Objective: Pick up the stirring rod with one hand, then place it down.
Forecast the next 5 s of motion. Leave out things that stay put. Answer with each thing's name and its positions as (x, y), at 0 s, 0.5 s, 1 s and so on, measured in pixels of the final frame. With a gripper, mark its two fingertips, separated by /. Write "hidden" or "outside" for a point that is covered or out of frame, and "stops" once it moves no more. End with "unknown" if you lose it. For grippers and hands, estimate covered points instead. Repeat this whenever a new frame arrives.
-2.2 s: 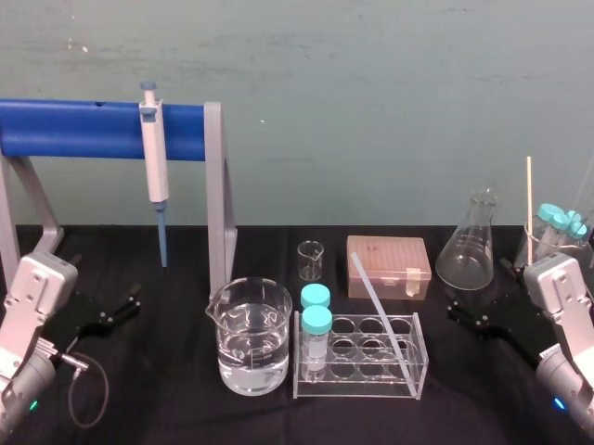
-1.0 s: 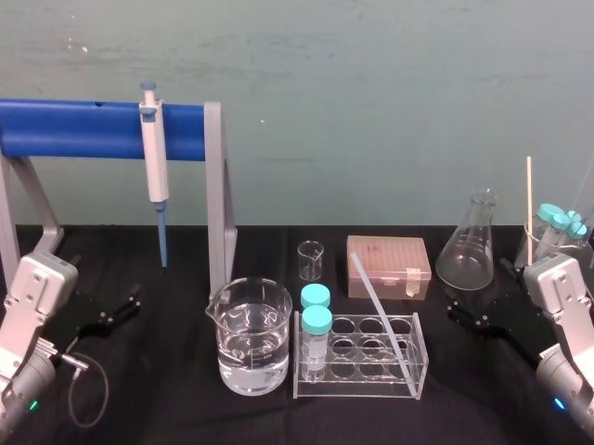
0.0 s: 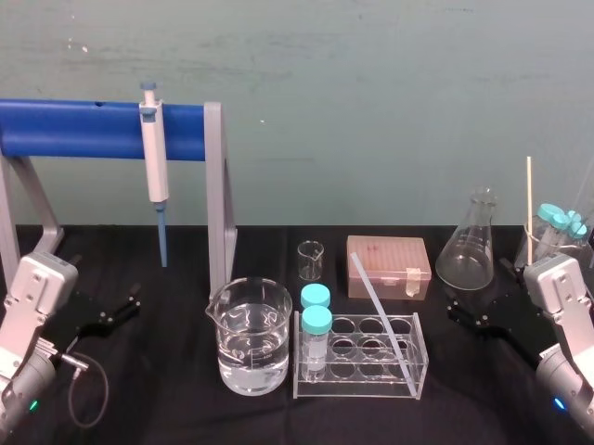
robot's right gripper: (445, 287)/(496, 261) (438, 278)/(488, 250) (406, 280)/(454, 242) (362, 287)/(405, 242) (347, 276)/(385, 239) (341, 280)/(375, 249) (341, 288)/(375, 259) (341, 288)/(375, 260) (346, 282)/(369, 263) (356, 276)/(364, 270) (360, 275)/(363, 273)

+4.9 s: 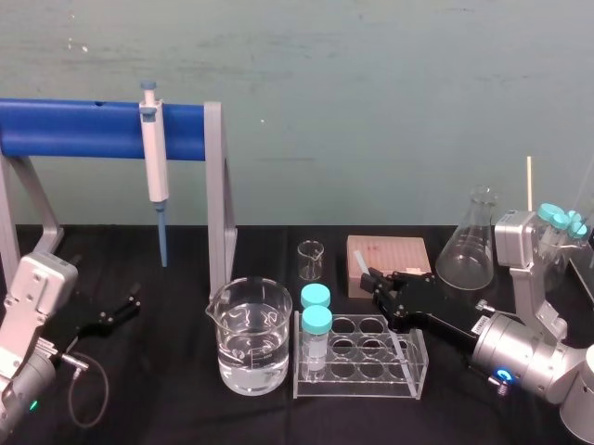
translucent white stirring rod: (385, 323) (387, 306) (399, 249) (433, 222) (444, 236) stops
robot's right gripper: (360, 275)/(363, 273) (365, 260)/(369, 257) (385, 203)/(389, 200) (429, 170)/(434, 166) (439, 196)/(444, 193) stops

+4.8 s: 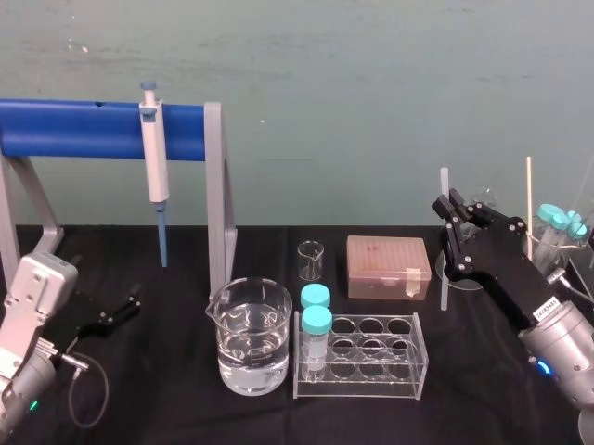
translucent white stirring rod: (445, 239) (445, 239) (445, 239) (430, 248) (409, 265) (397, 281) (394, 292) (393, 304) (392, 312) (391, 312) (384, 316)
robot's right gripper: (438, 195)/(443, 191) (438, 195)/(442, 191) (438, 195)/(443, 191) (419, 204)/(424, 201) (399, 222)/(403, 219) (384, 239)/(387, 235) (381, 249)/(384, 245) (376, 262)/(380, 258) (376, 270)/(379, 267) (376, 270)/(379, 267) (366, 274)/(383, 257)

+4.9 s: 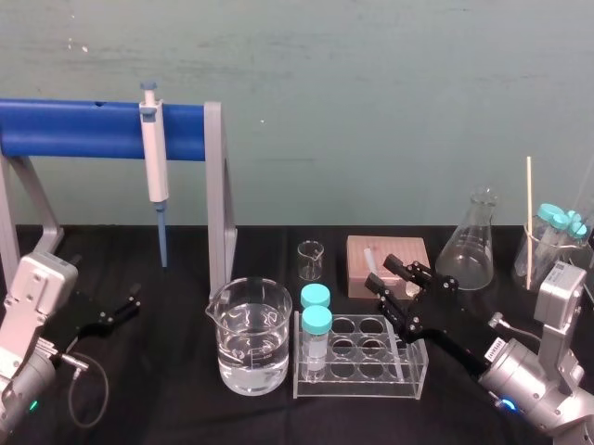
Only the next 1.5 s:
robot's right gripper: (367, 273)/(382, 258) (358, 281)/(390, 250) (358, 282)/(396, 246) (428, 240)/(479, 220)

